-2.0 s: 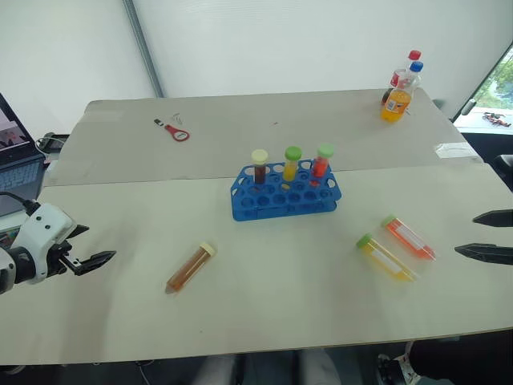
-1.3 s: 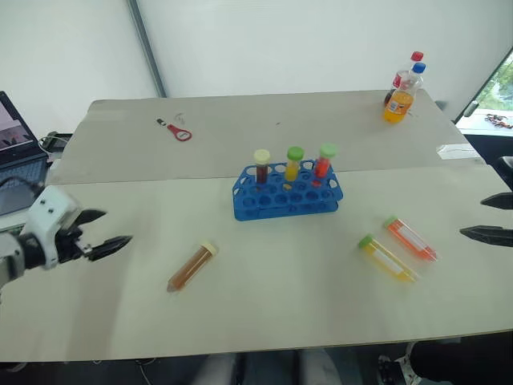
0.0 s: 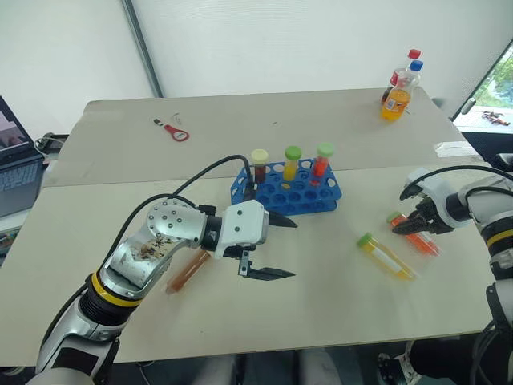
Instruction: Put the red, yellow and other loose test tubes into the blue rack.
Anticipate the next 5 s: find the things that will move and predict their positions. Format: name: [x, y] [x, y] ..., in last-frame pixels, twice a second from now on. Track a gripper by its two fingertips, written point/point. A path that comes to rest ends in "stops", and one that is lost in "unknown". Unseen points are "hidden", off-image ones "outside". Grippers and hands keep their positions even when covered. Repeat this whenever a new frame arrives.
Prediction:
red test tube with green cap: [413, 233] [378, 188] [332, 167] [323, 170] [319, 171] [325, 185] [327, 187] [330, 188] [331, 188] [332, 188] [326, 186]
yellow test tube with green cap: [386, 257] [386, 257] [386, 257] [382, 255] [378, 254] [382, 255] [385, 256] [363, 245] [327, 225] [292, 197] [287, 186]
left gripper: [296, 274]/[298, 226] [281, 253]/[273, 210] [283, 225]/[269, 186] [280, 234]/[267, 196] [276, 210]/[258, 177] [277, 209]/[257, 176] [273, 258]/[263, 216] [267, 263]/[257, 221] [256, 250]/[243, 212] [250, 234]/[233, 199] [254, 229]/[237, 194]
right gripper: [392, 230]/[400, 199] [359, 183]/[374, 171] [317, 156]/[337, 150] [310, 160]/[329, 154] [308, 160]/[327, 156] [325, 195]/[354, 179] [353, 244]/[373, 231] [340, 245]/[356, 230] [310, 226]/[326, 214] [281, 197]/[298, 188] [277, 184]/[295, 177]

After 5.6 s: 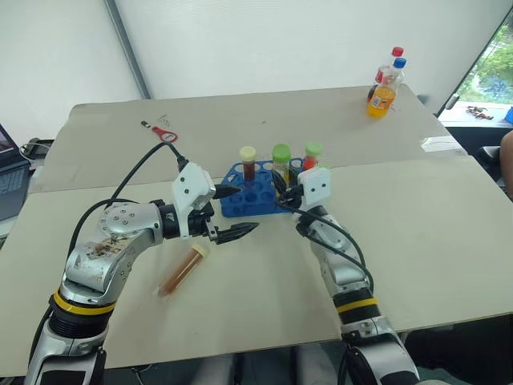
red test tube with green cap: [318, 184] [321, 184] [324, 185] [327, 186] [330, 187] [333, 188] [334, 188] [334, 188] [334, 188] [333, 189] [329, 189]
yellow test tube with green cap: [281, 172] [286, 182] [291, 185] [294, 187] [296, 188] [298, 188] [300, 188] [301, 188] [301, 188] [300, 189] [297, 190]
brown test tube with cream cap: [182, 270] [184, 269] [187, 267] [191, 260] [197, 239] [204, 218] [256, 181] [277, 170] [276, 173] [275, 174] [267, 180]
left gripper: [260, 224]/[242, 189] [240, 242]/[222, 211] [217, 267]/[200, 239] [211, 269]/[192, 247] [218, 243]/[203, 224] [224, 217]/[214, 202] [273, 176]/[258, 164] [293, 161]/[276, 152] [292, 162]/[276, 155] [290, 164]/[274, 158] [284, 176]/[261, 167]
right gripper: [272, 170]/[290, 165] [270, 203]/[288, 188] [268, 240]/[281, 213] [273, 265]/[283, 231] [285, 261]/[297, 229] [297, 257]/[311, 227] [307, 256]/[322, 226] [312, 256]/[329, 227] [313, 253]/[332, 225] [314, 237]/[337, 212] [315, 221]/[340, 198]

